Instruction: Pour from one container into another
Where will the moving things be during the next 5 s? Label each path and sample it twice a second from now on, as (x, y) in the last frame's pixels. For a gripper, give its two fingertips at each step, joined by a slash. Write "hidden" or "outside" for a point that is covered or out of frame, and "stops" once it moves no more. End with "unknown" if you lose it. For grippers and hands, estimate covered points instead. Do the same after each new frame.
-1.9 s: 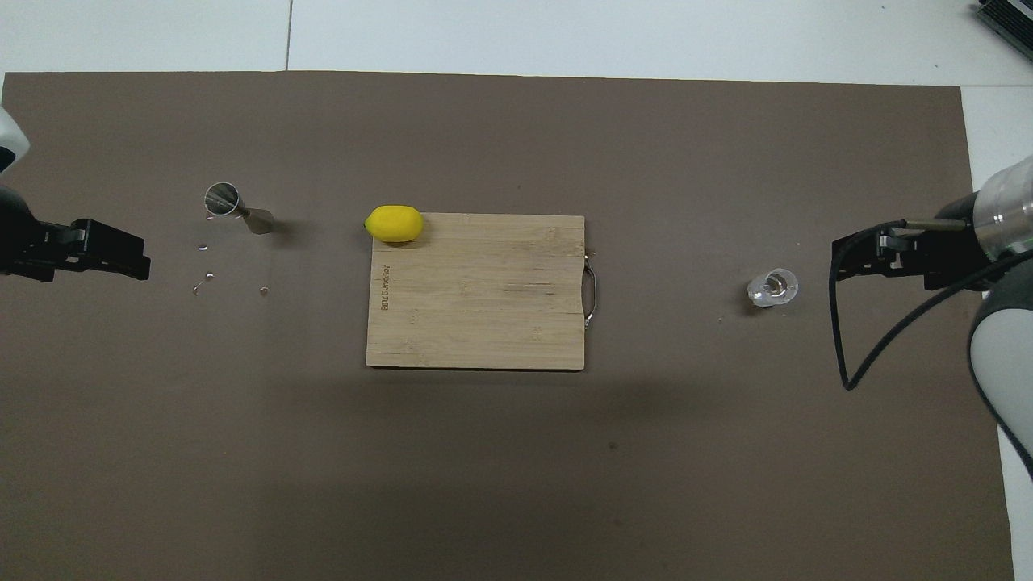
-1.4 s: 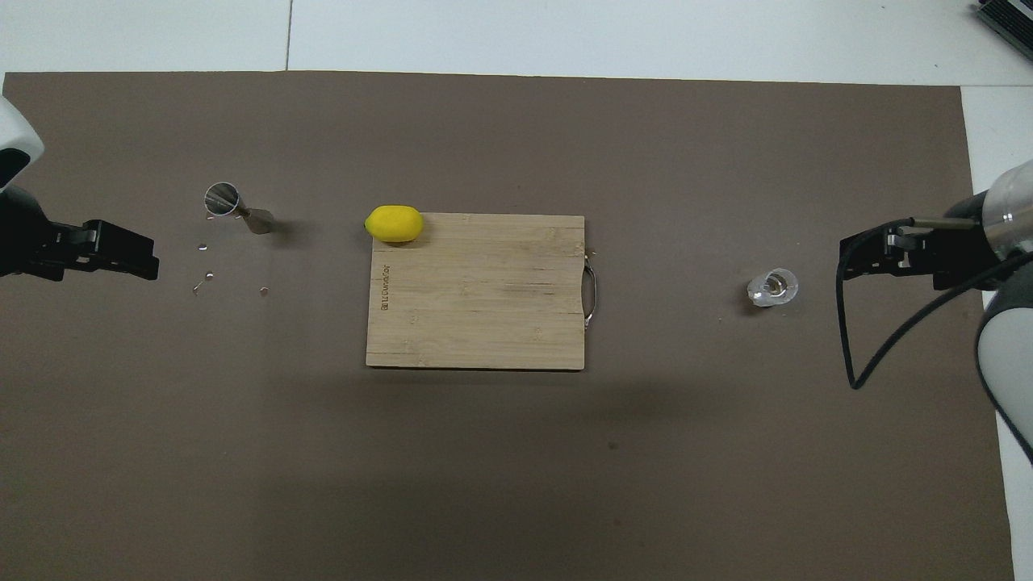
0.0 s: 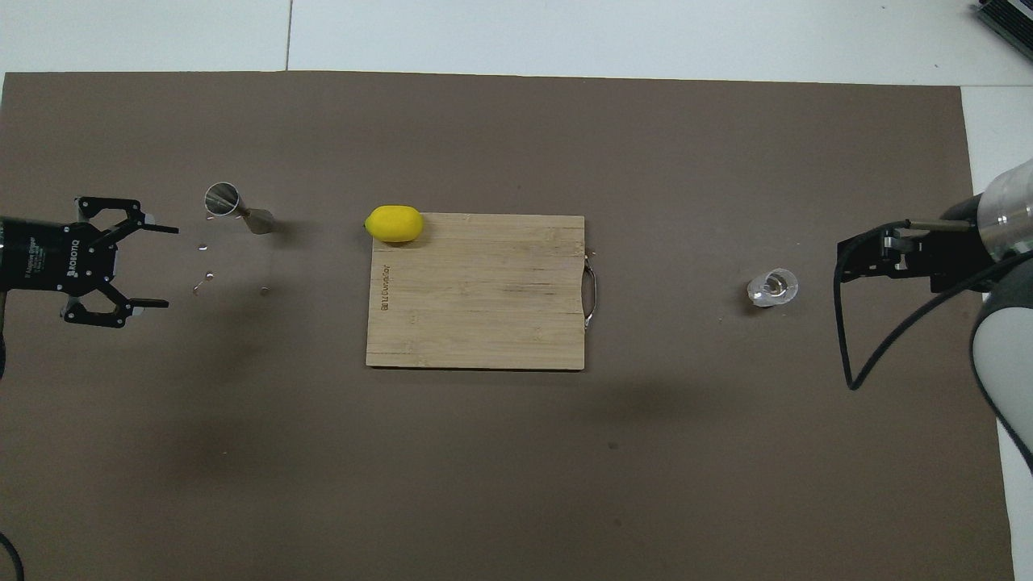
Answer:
metal jigger: (237, 208) (237, 208) (237, 208) (237, 208) (237, 208) (238, 208) (243, 207) (300, 187) (497, 222) (546, 246) (543, 234)
robot's left gripper: (171, 232)/(162, 300) (181, 206)/(202, 264) (189, 207)/(217, 254) (192, 190)/(224, 234) (201, 185)/(236, 225) (210, 188)/(236, 217) (219, 188)/(237, 210) (325, 158)/(339, 188) (516, 214)/(531, 244) (540, 232)/(555, 260) (536, 213)/(553, 240)
robot's right gripper: (932, 281)/(844, 272) (932, 281)/(844, 272) (932, 281)/(844, 272) (932, 284)/(844, 274) (929, 279)/(847, 264) (912, 283)/(840, 243) (890, 282)/(839, 228) (846, 288)/(815, 231) (842, 298)/(822, 239) (816, 308)/(802, 251) (809, 316)/(797, 262)

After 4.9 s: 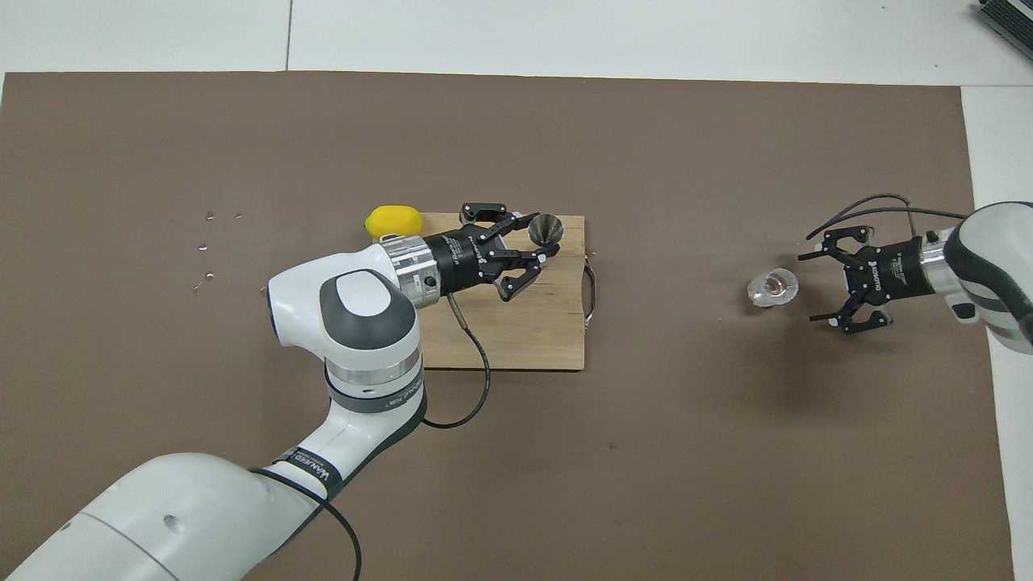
small clear glass: (772, 289) (772, 289) (772, 289) (772, 288) (781, 271) (754, 234) (691, 198) (634, 190) (599, 196) (578, 206) (566, 213)
robot's left gripper: (537, 215)/(553, 242) (533, 213)/(549, 240) (531, 214)/(549, 242) (519, 193)/(551, 245) (489, 182)/(512, 248) (394, 150)/(405, 221) (323, 145)/(300, 209) (263, 198)/(202, 231) (196, 266)/(118, 265) (142, 291)/(53, 290) (151, 293)/(64, 288)
robot's right gripper: (811, 315)/(800, 260) (788, 324)/(776, 270) (770, 319)/(762, 265) (768, 315)/(761, 268) (773, 291)/(771, 261) (744, 252)/(746, 221) (682, 219)/(689, 187) (628, 213)/(633, 180) (605, 218)/(605, 184) (594, 228)/(589, 195) (582, 233)/(574, 200)

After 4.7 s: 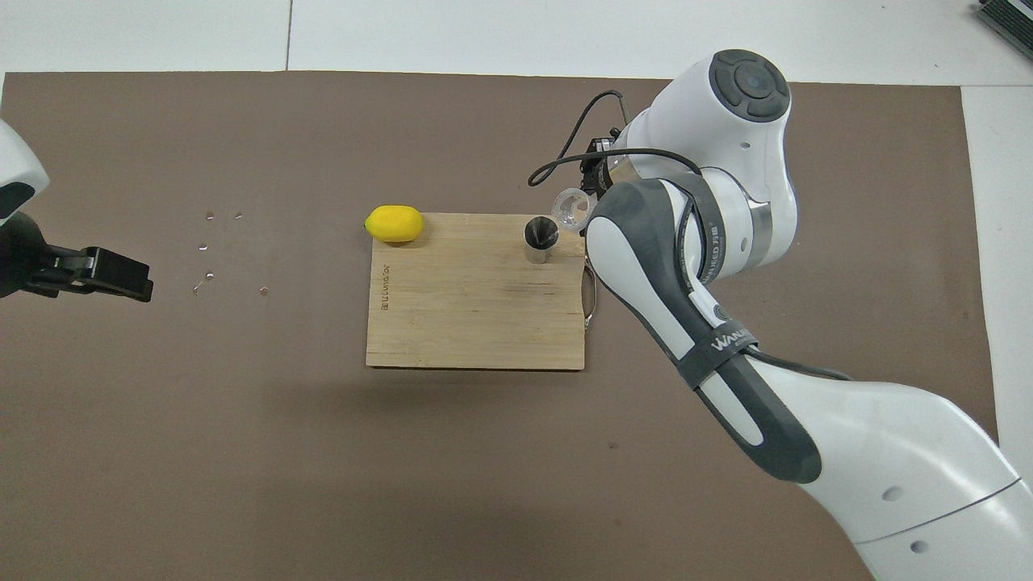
small clear glass: (571, 210) (564, 214) (568, 215) (562, 216) (561, 216) (561, 217) (559, 220) (561, 215) (567, 206) (596, 200) (645, 221)
robot's right gripper: (587, 230)/(581, 198) (582, 234)/(574, 202) (588, 233)/(578, 201) (585, 233)/(574, 201) (582, 232)/(570, 201) (588, 229)/(575, 198) (584, 229)/(571, 198) (587, 226)/(574, 194) (588, 223)/(579, 191) (595, 217)/(590, 184) (654, 247)/(651, 217)

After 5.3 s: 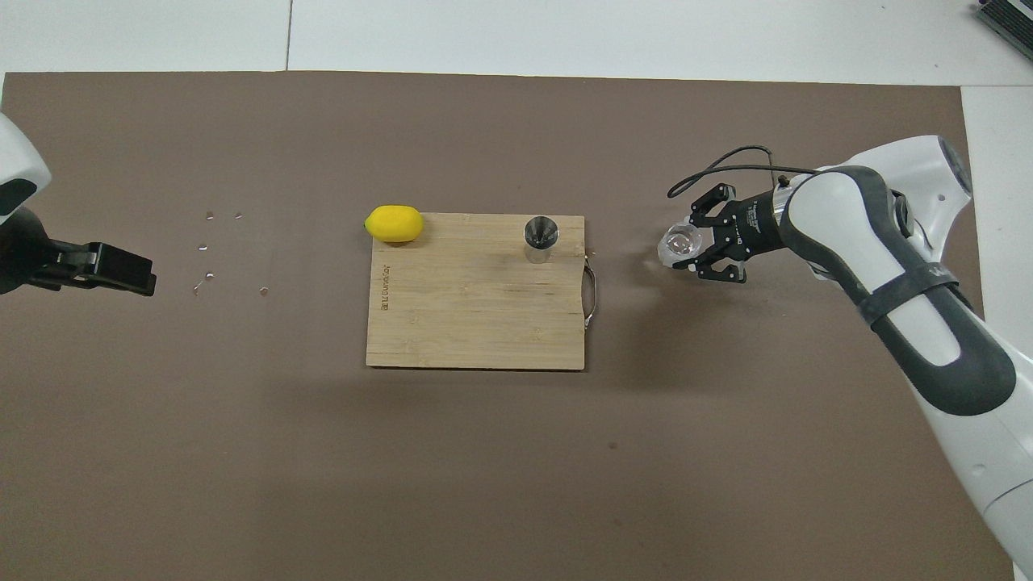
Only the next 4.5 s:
small clear glass: (680, 245) (722, 263) (737, 271) (741, 282) stops
robot's right gripper: (677, 264)/(674, 235) (717, 280)/(715, 252) (729, 289)/(729, 258) (762, 303)/(758, 250) (807, 306)/(791, 253) (808, 288)/(762, 253) (802, 267)/(739, 246) (910, 257)/(831, 235) (988, 249)/(900, 222) (956, 276)/(869, 259)

